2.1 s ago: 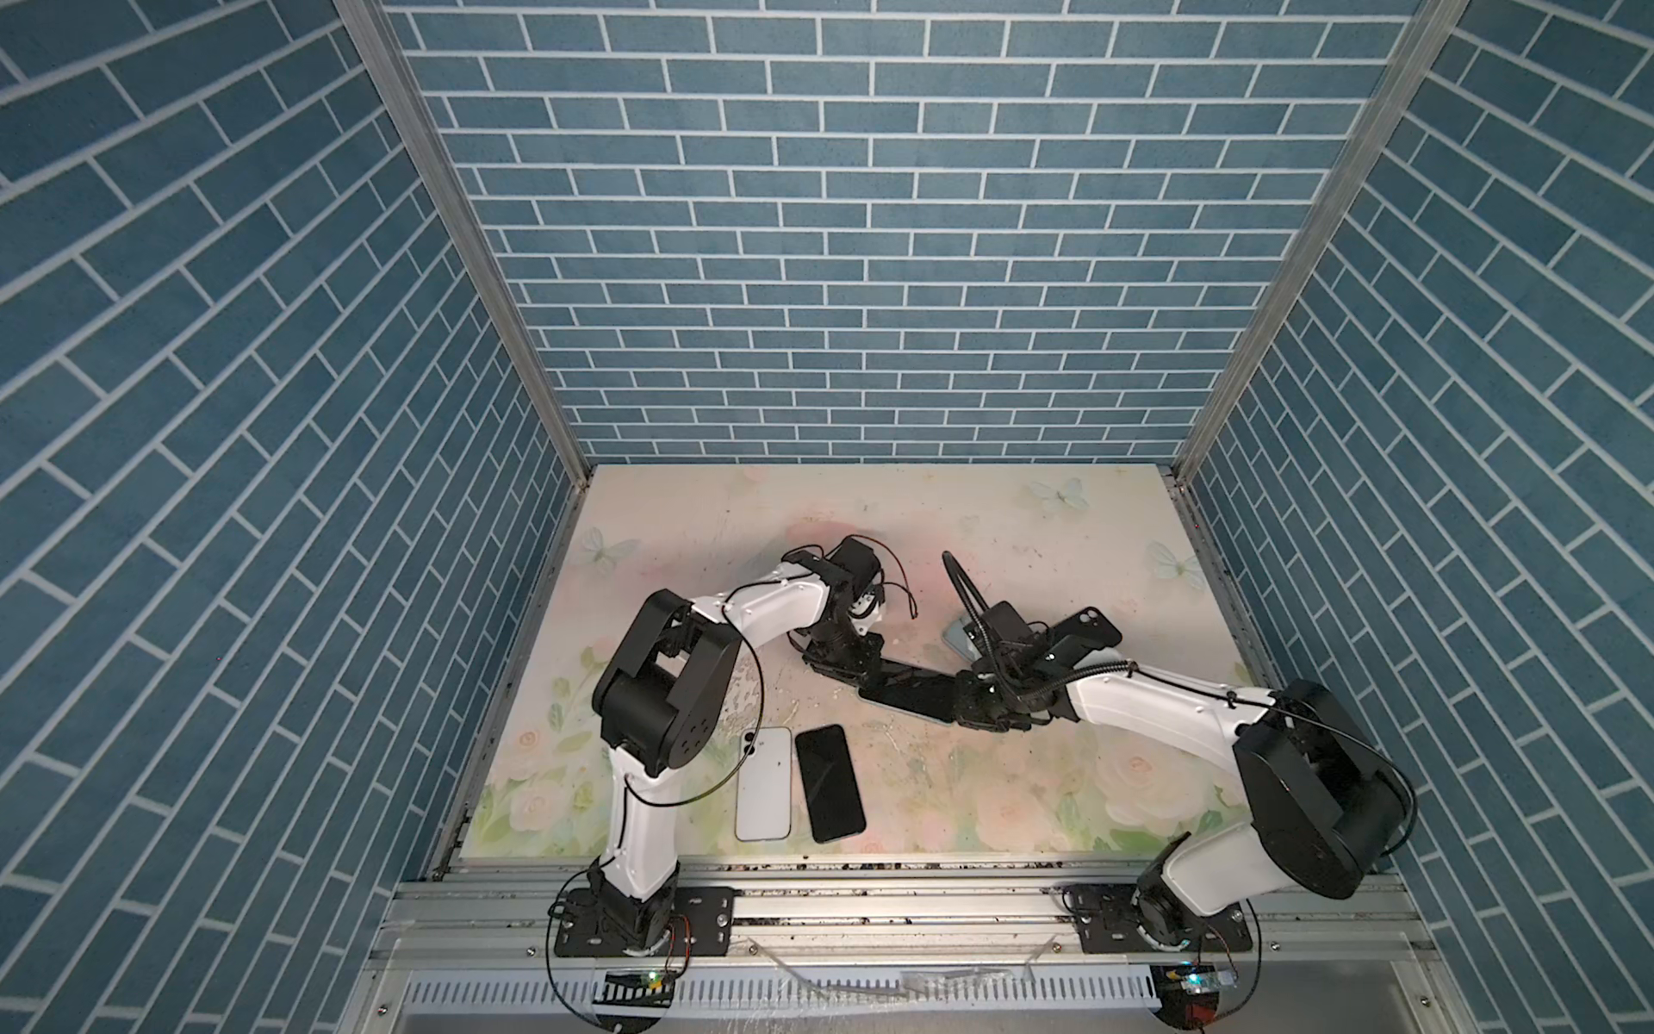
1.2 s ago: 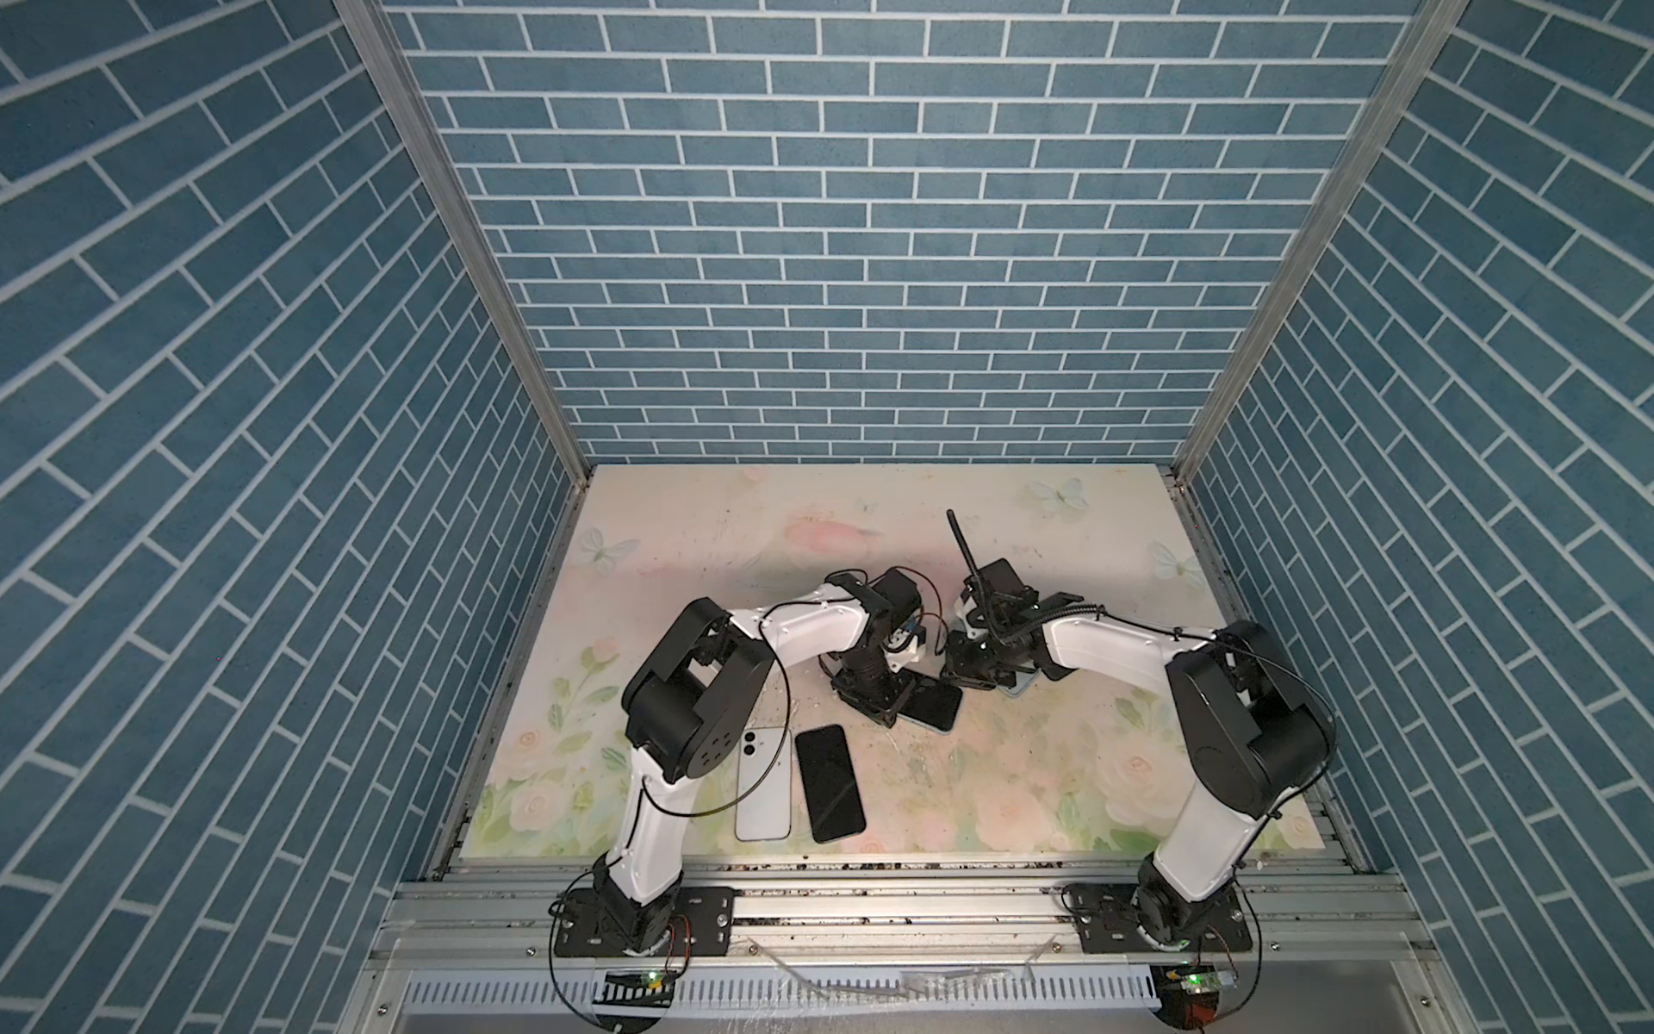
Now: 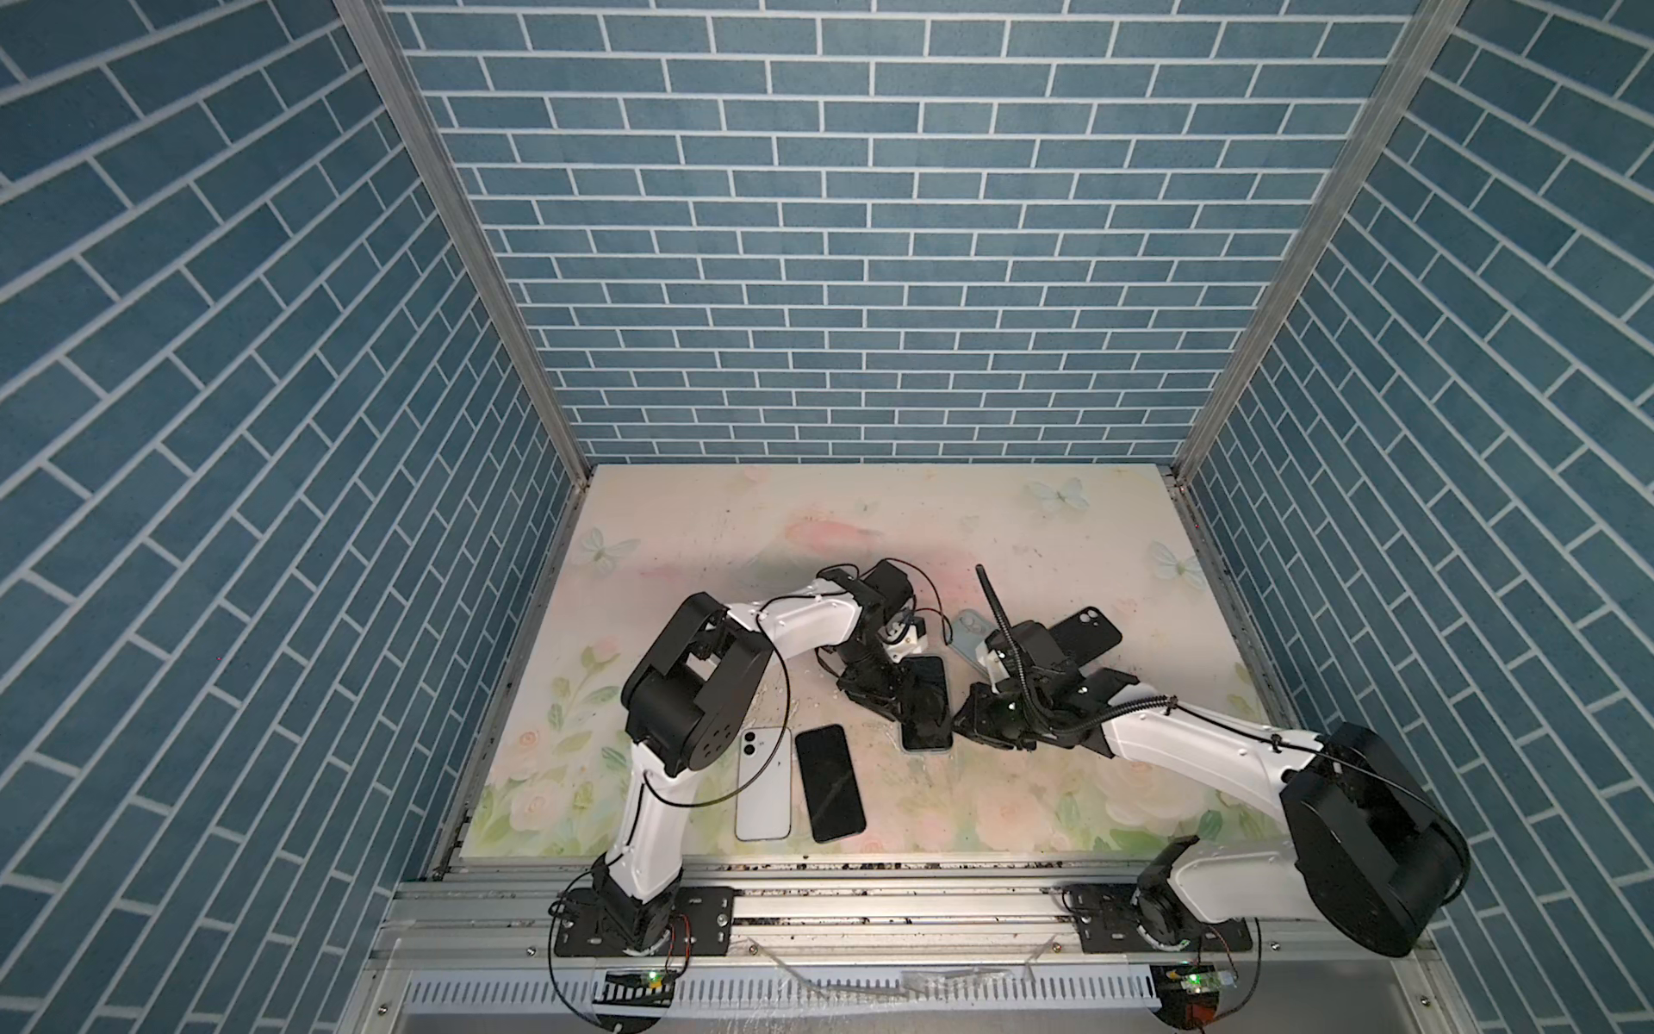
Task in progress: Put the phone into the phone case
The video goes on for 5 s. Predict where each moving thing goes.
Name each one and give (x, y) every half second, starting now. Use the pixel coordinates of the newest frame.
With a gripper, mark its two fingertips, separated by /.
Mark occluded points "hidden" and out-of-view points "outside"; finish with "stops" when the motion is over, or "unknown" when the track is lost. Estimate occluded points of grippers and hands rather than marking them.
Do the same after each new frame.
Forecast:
robot's left gripper: (897, 716)/(907, 719) (900, 719)/(914, 725) (899, 724)/(914, 731) (897, 727)/(910, 733) (897, 727)/(910, 733) (898, 729)/(910, 734) (896, 729)/(908, 734) (893, 729)/(905, 734) (898, 717)/(908, 722) (883, 668)/(895, 673) (882, 668)/(894, 672)

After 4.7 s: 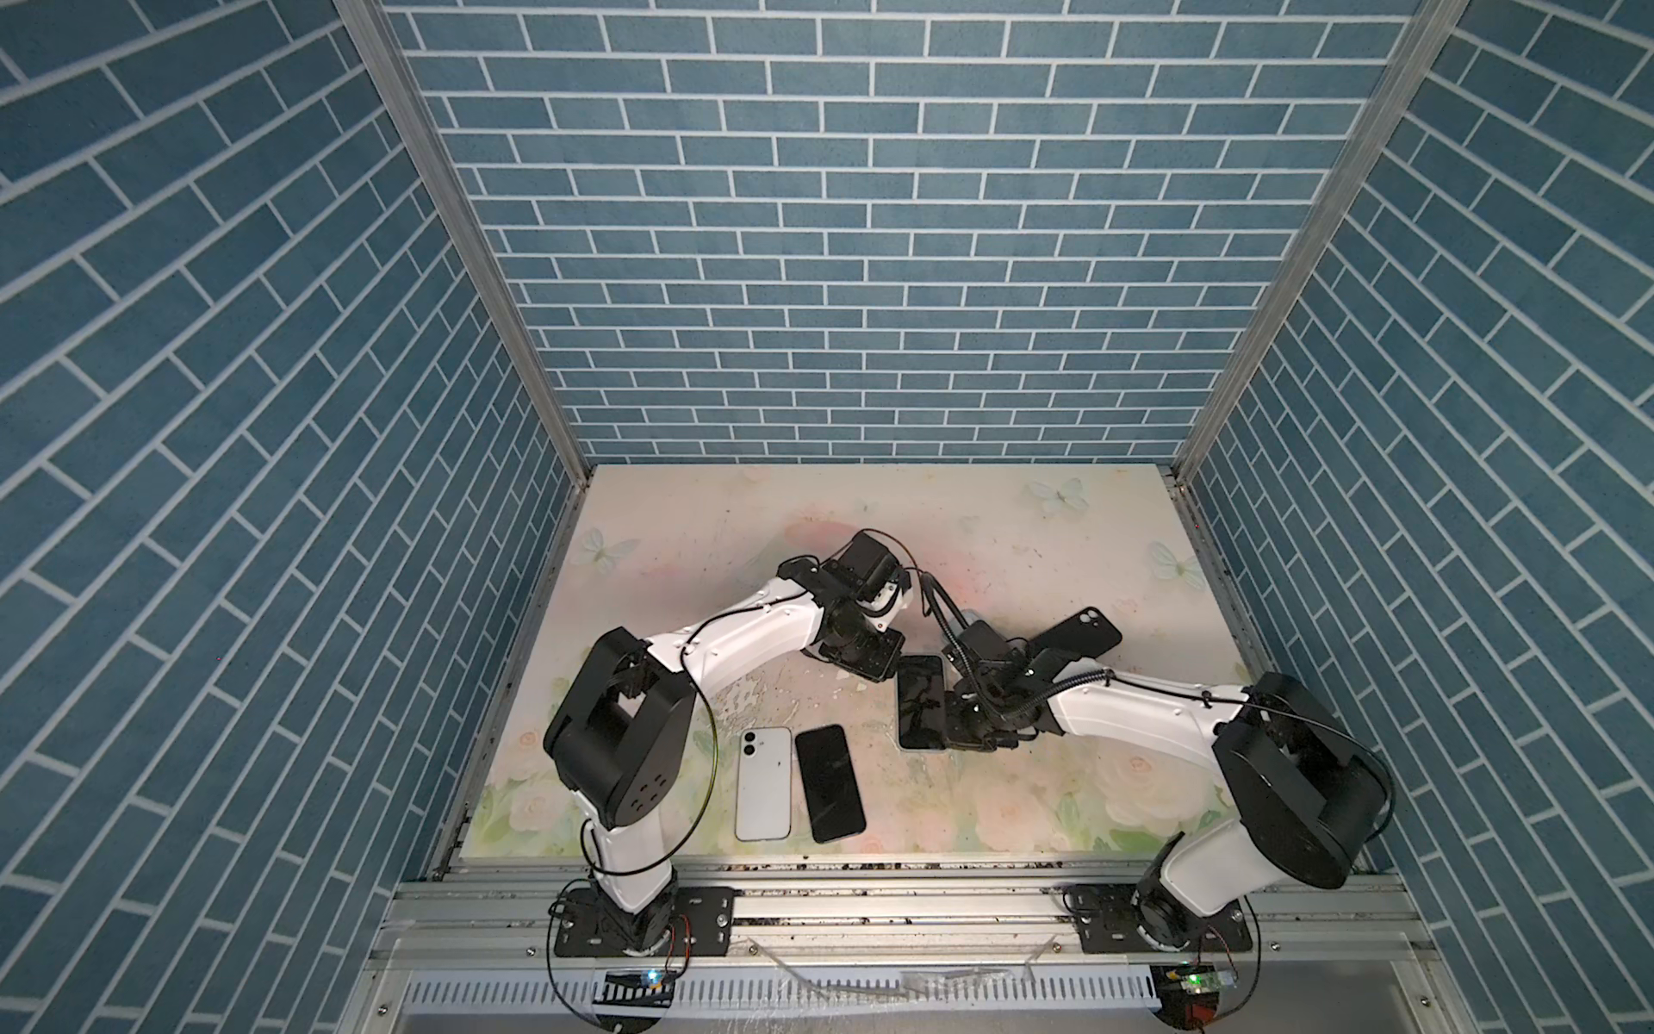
robot's left gripper: (882, 668)/(894, 672) (882, 668)/(894, 672) (872, 660)/(883, 664) (836, 620)/(848, 621) (838, 620)/(850, 622) (838, 623)/(850, 625) (841, 628)/(853, 630) (843, 632)/(855, 633) (846, 634)/(857, 635) (868, 673)/(879, 672) (875, 682)/(886, 680)
robot's right gripper: (942, 738)/(951, 739) (943, 741)/(951, 741) (942, 741)/(975, 736) (891, 723)/(952, 717) (894, 728)/(952, 723) (907, 752)/(952, 734) (934, 761)/(961, 720) (940, 761)/(963, 711) (954, 752)/(976, 727) (952, 766)/(976, 744) (943, 762)/(967, 740)

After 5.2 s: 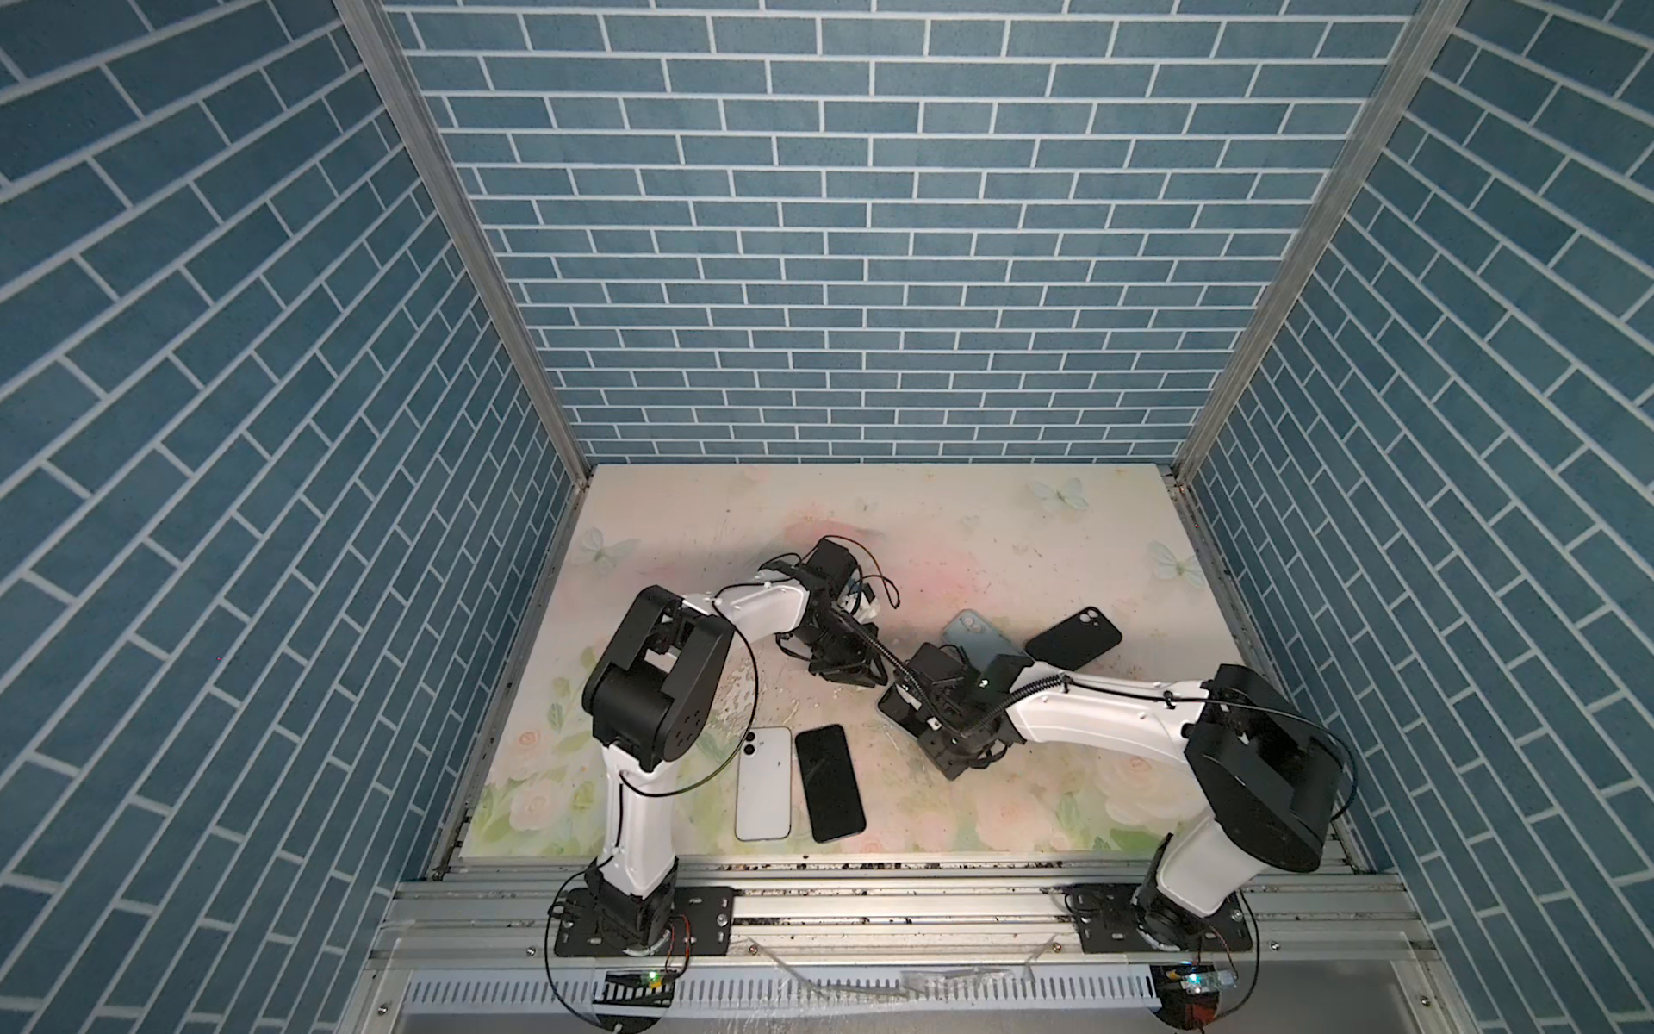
robot's left gripper: (875, 682)/(886, 680) (875, 682)/(886, 681) (875, 682)/(885, 680) (859, 670)/(869, 667) (858, 667)/(868, 663) (860, 664)/(870, 661) (860, 663)/(871, 660) (860, 663)/(871, 659) (859, 658)/(868, 654) (837, 626)/(847, 623) (834, 626)/(845, 624)
robot's right gripper: (939, 756)/(957, 739) (950, 755)/(966, 741) (923, 740)/(939, 727) (893, 718)/(909, 705) (895, 728)/(930, 697) (924, 765)/(969, 722) (931, 755)/(975, 711) (935, 749)/(978, 706) (924, 734)/(951, 708) (919, 721)/(961, 690) (929, 719)/(971, 695)

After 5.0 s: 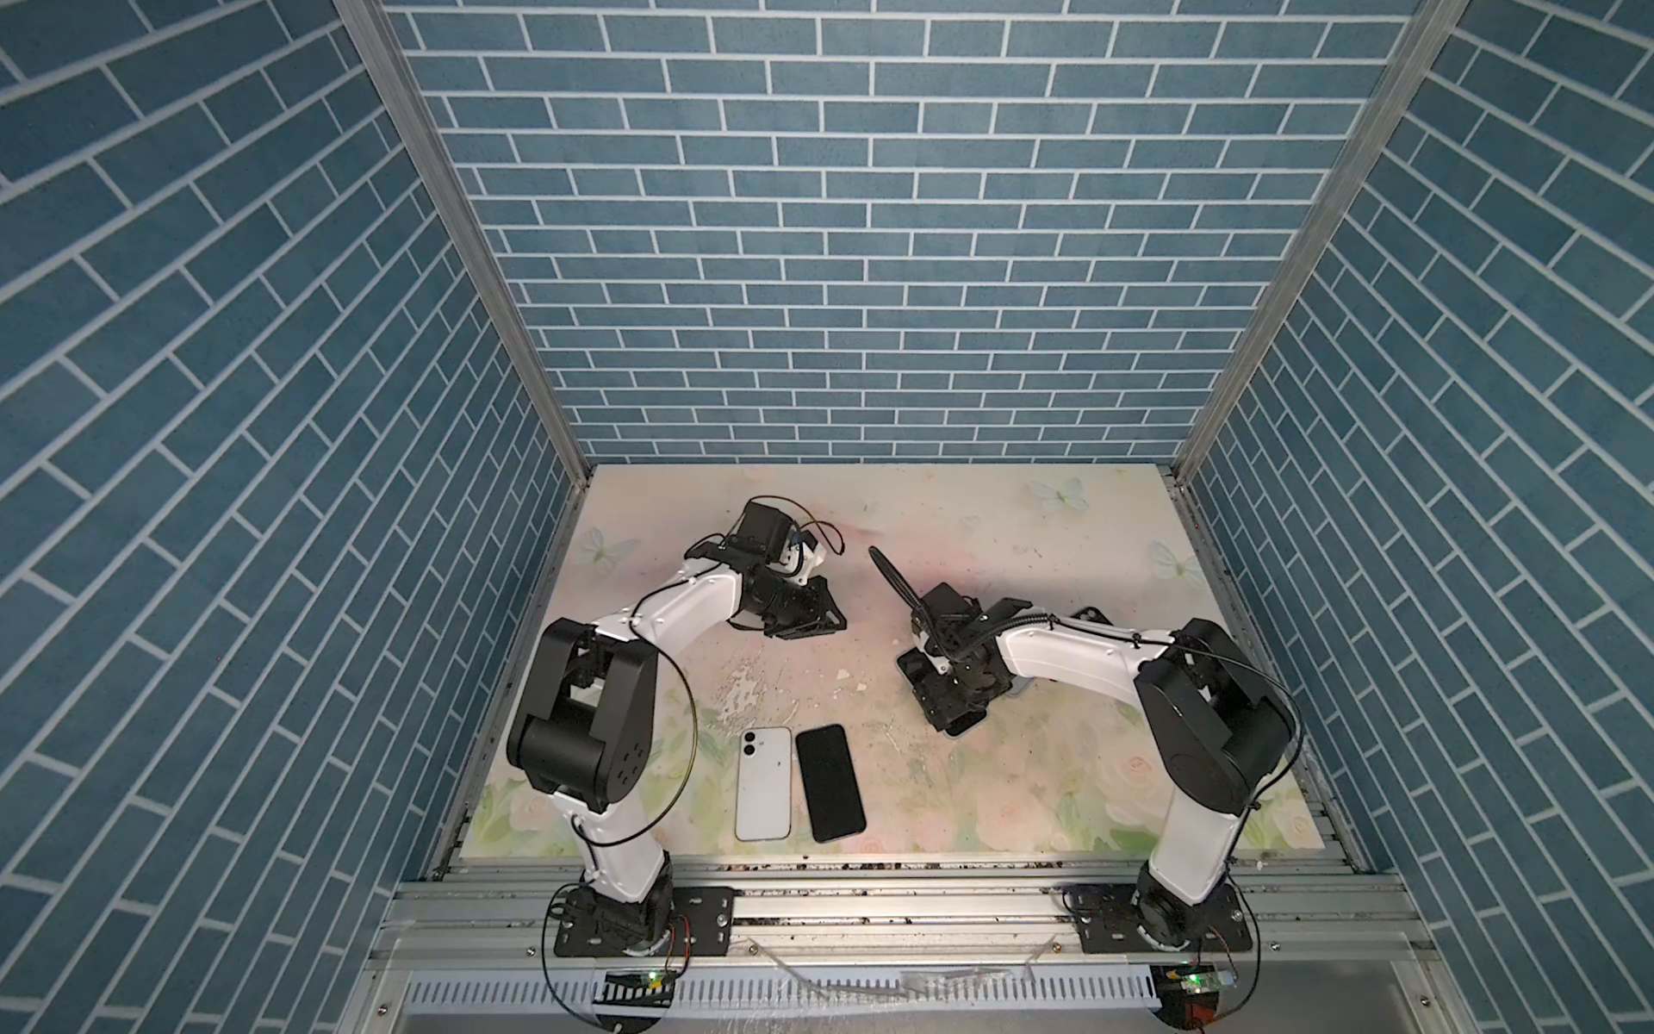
black phone in dark case: (941, 693) (919, 656) (905, 587) (929, 563) stops
light blue phone case: (990, 651) (990, 651) (990, 651) (990, 651) (990, 651) (990, 651) (986, 654) (962, 676) (937, 721) (954, 719) (954, 719)
robot's left gripper: (834, 626)/(845, 624) (808, 603)/(819, 600) (788, 587)/(800, 585) (780, 591)/(791, 587) (776, 594)/(787, 590) (769, 591)/(781, 588) (770, 591)/(781, 588) (772, 590)/(783, 586) (772, 589)/(783, 586) (771, 587)/(782, 584) (762, 577)/(774, 574)
robot's right gripper: (929, 719)/(971, 695) (907, 686)/(949, 672) (873, 595)/(915, 590) (907, 572)/(960, 568) (947, 601)/(988, 596) (980, 635)/(1006, 631) (989, 639)/(1004, 635) (980, 671)/(982, 671) (949, 700)/(950, 699) (937, 708)/(964, 680) (799, 754)/(856, 726)

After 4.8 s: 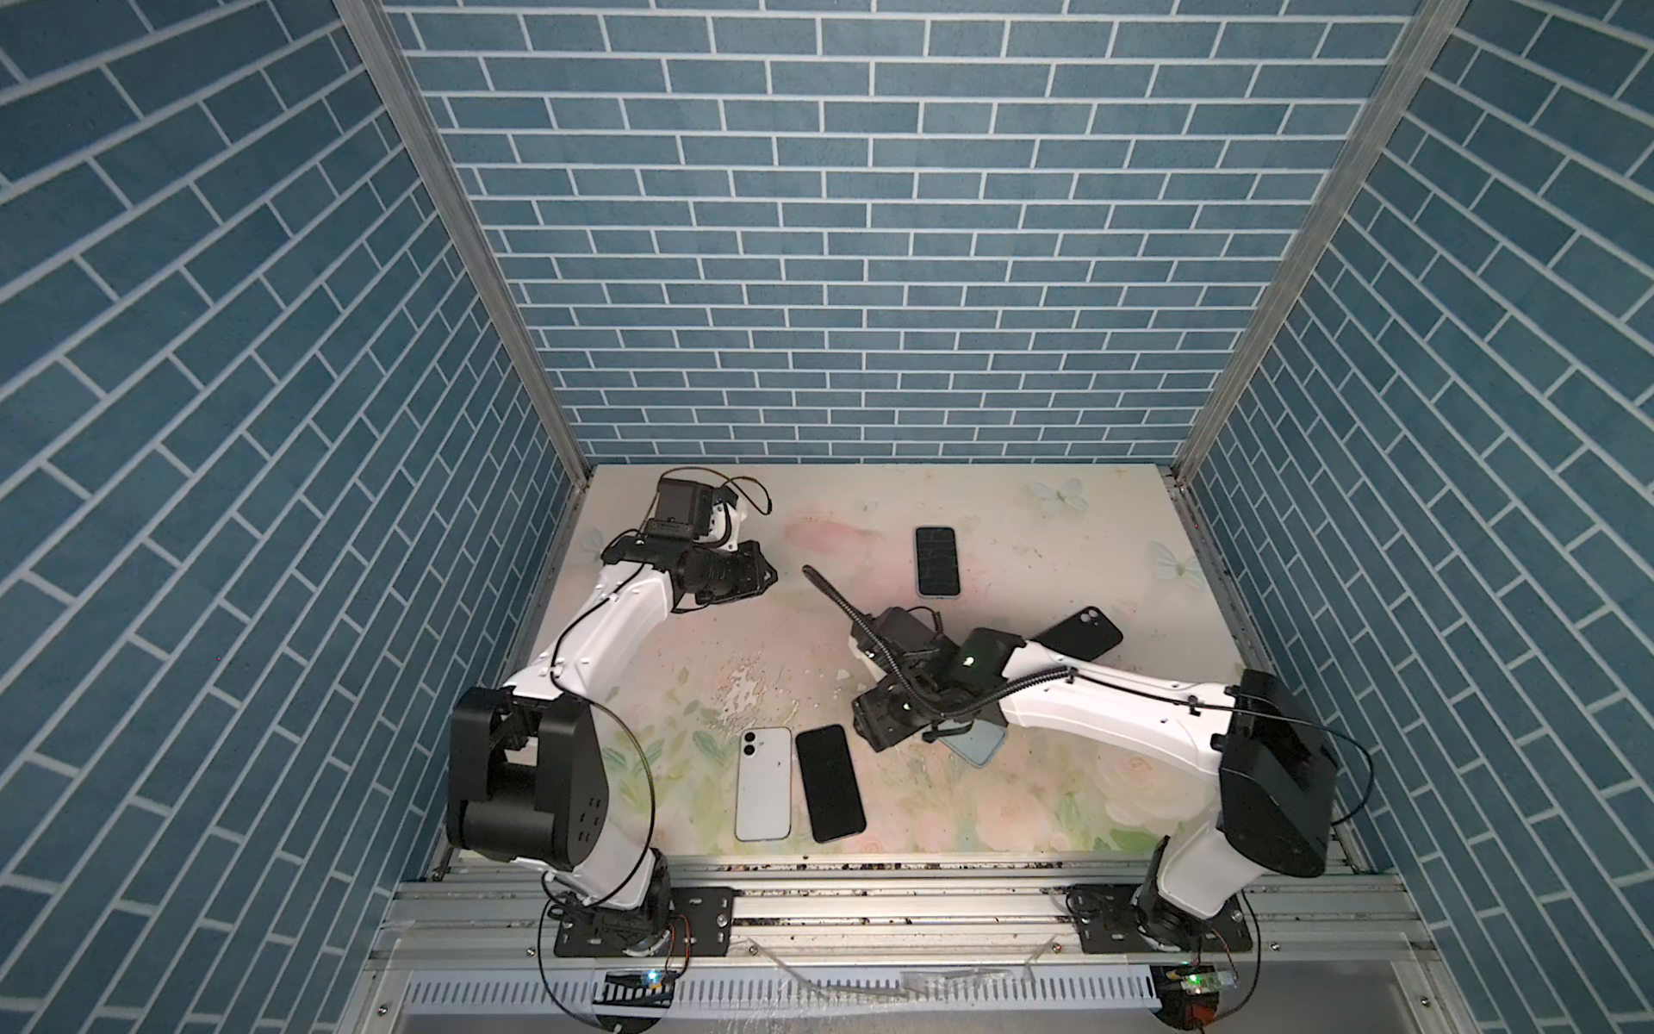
black phone: (830, 781) (830, 781) (830, 781) (862, 776) (895, 770) (902, 768) (902, 768) (902, 768) (902, 768) (907, 771) (914, 775)
robot's right gripper: (859, 727)/(895, 707) (792, 774)/(853, 744) (800, 792)/(858, 763) (814, 787)/(872, 760) (867, 768)/(926, 744) (862, 768)/(920, 741) (868, 760)/(926, 735) (873, 761)/(931, 736) (867, 756)/(926, 732) (878, 764)/(937, 740) (883, 770)/(944, 755)

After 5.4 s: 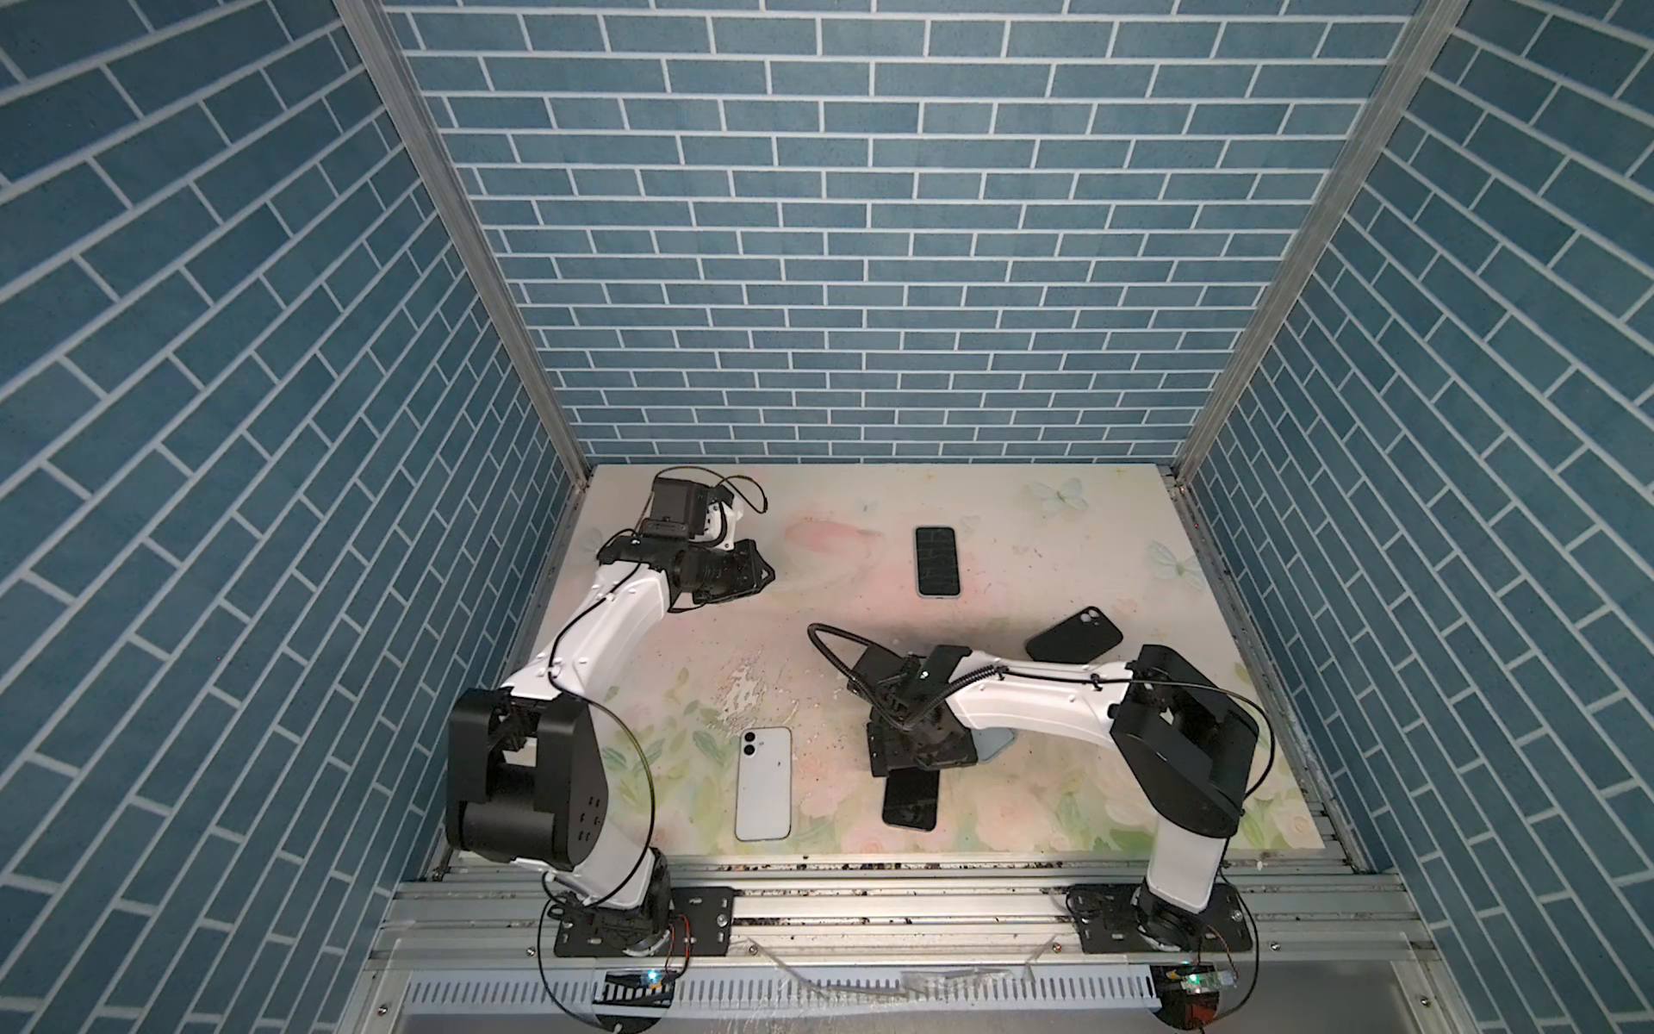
black phone: (912, 775) (898, 766) (887, 746) (881, 737) (881, 737) (881, 737) (892, 731) (936, 725) (971, 726) stops
robot's right gripper: (882, 767)/(944, 760) (869, 752)/(918, 733) (849, 735)/(884, 705) (872, 736)/(916, 695) (866, 772)/(916, 733) (869, 767)/(913, 738) (882, 763)/(921, 737) (927, 746)/(967, 720) (972, 748)/(1013, 724) (969, 754)/(1007, 729) (963, 737)/(1007, 709)

